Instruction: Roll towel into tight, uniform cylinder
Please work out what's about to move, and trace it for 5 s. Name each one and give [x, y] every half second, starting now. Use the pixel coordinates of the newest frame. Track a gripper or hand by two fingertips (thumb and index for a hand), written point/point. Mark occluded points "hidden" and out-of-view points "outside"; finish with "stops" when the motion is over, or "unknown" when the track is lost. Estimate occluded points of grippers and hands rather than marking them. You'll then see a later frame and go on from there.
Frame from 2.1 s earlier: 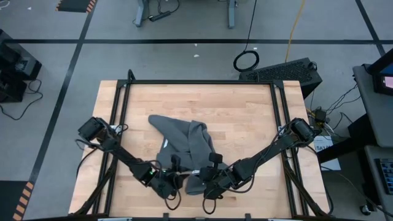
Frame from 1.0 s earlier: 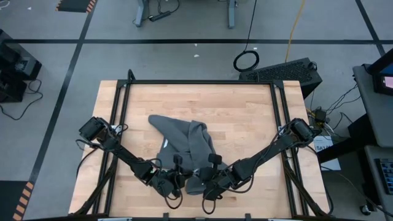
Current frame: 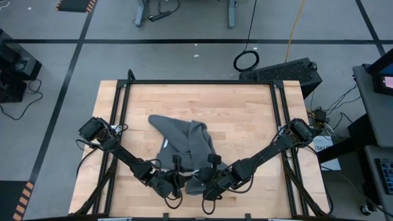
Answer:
robot's left gripper: [194, 170]/[194, 176] [194, 171]/[194, 178] [195, 171]/[195, 178] [196, 171]/[196, 178] [196, 175]/[196, 176] [196, 175]/[196, 176] [197, 175]/[197, 176] [194, 173]/[194, 175] [197, 172]/[197, 183] [199, 174]/[199, 180] [199, 177]/[199, 177]
robot's right gripper: [199, 175]/[199, 175] [199, 176]/[199, 176] [200, 176]/[200, 176] [200, 178]/[200, 178] [200, 178]/[200, 178] [201, 184]/[203, 174] [199, 182]/[201, 172] [200, 178]/[200, 177] stops

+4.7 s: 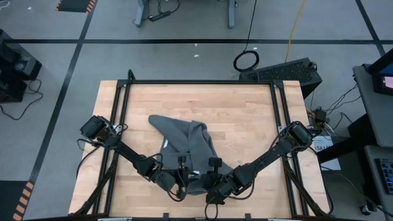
robot's left gripper: [199, 175]/[199, 179] [199, 176]/[199, 176] [192, 165]/[192, 166] [191, 164]/[191, 165] [194, 154]/[194, 155] [194, 159]/[194, 160] [195, 164]/[195, 165] [193, 177]/[193, 178] [192, 184]/[191, 184] stops
robot's right gripper: [201, 177]/[201, 177] [206, 179]/[207, 174] [229, 175]/[231, 166] [227, 172]/[227, 170] [233, 153]/[233, 153] [241, 160]/[241, 160] [243, 165]/[243, 163] [248, 176]/[248, 167] [238, 182]/[238, 172] [240, 185]/[240, 175] [234, 187]/[234, 175]

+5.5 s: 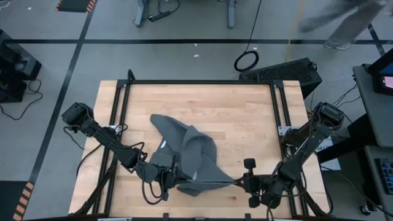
gray towel: [188, 158] [193, 149] [207, 116] [216, 81] [201, 47] [200, 44] [196, 47] [194, 66] [193, 86] [199, 119] [196, 131]
hand on the left: outside outside outside outside outside [132, 208]/[146, 209] [136, 196]/[149, 197] outside outside outside outside
robot's left gripper: [193, 179]/[192, 180] [197, 158]/[197, 159] [186, 83]/[186, 83] [177, 26]/[178, 27] outside outside outside [160, 9]/[160, 9] [164, 65]/[164, 65] [173, 117]/[173, 118] [172, 151]/[172, 152]
robot's right gripper: [233, 183]/[233, 181] [237, 164]/[237, 164] [256, 86]/[256, 86] [247, 38]/[247, 38] [235, 8]/[235, 8] [232, 2]/[232, 2] outside [233, 20]/[233, 20] [236, 61]/[236, 61] [232, 109]/[232, 109] [231, 156]/[231, 155]

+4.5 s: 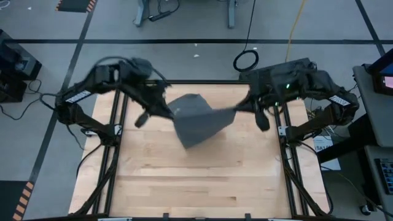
gray towel: [199, 119] [196, 131] [195, 135] [194, 137] [193, 139] [194, 144] [194, 151] [195, 108] [194, 97] [201, 127] [199, 145]
robot's left gripper: [173, 117]/[173, 118] [172, 151]/[172, 152] [175, 162]/[175, 163] [174, 163]/[174, 164] [174, 152]/[174, 152] [166, 187]/[166, 188] [164, 169]/[164, 170] [164, 82]/[165, 83] [161, 80]/[161, 81] [161, 139]/[160, 140] [161, 159]/[161, 160]
robot's right gripper: [232, 109]/[232, 109] [231, 156]/[231, 155] [229, 170]/[229, 170] [226, 171]/[226, 171] [220, 163]/[220, 163] [220, 188]/[220, 187] [207, 168]/[207, 168] [213, 71]/[213, 71] [224, 69]/[224, 69] [227, 147]/[227, 147] [222, 176]/[222, 176]

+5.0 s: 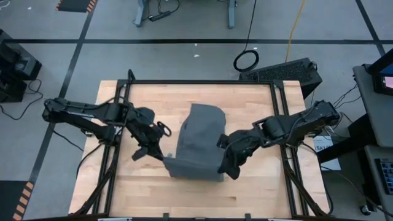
gray towel: [199, 145] [199, 146] [199, 103] [185, 95] [193, 141] [192, 148] [192, 146] [188, 129] [184, 134] [186, 145] [187, 153]
robot's left gripper: [161, 159]/[161, 160] [165, 156]/[165, 156] [173, 73]/[173, 73] [143, 101]/[142, 102] [162, 139]/[162, 140] [156, 159]/[156, 160] [166, 148]/[166, 149] [161, 93]/[161, 93] [148, 142]/[148, 143] [146, 171]/[145, 172] [149, 190]/[149, 191]
robot's right gripper: [222, 176]/[222, 176] [220, 160]/[220, 160] [209, 64]/[209, 64] [217, 104]/[217, 104] [226, 148]/[226, 148] [216, 170]/[216, 170] [217, 165]/[217, 165] [212, 115]/[212, 115] [216, 156]/[216, 156] [212, 177]/[212, 177] [210, 191]/[210, 191]

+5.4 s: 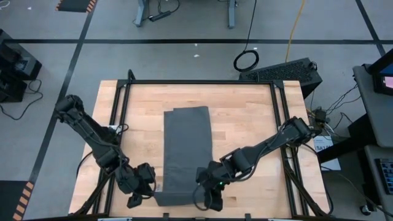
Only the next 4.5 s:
robot's left gripper: [151, 195]/[151, 195] [154, 191]/[154, 192] [157, 181]/[157, 182] [155, 190]/[155, 192] [156, 138]/[160, 145] [168, 105]/[172, 107] [168, 105]/[175, 107] [173, 108]/[179, 111] [175, 109]/[178, 110] [175, 109]/[175, 109]
robot's right gripper: [207, 196]/[207, 196] [208, 196]/[208, 196] [206, 184]/[206, 184] [206, 185]/[206, 185] [205, 186]/[205, 186] [203, 188]/[203, 188] stops

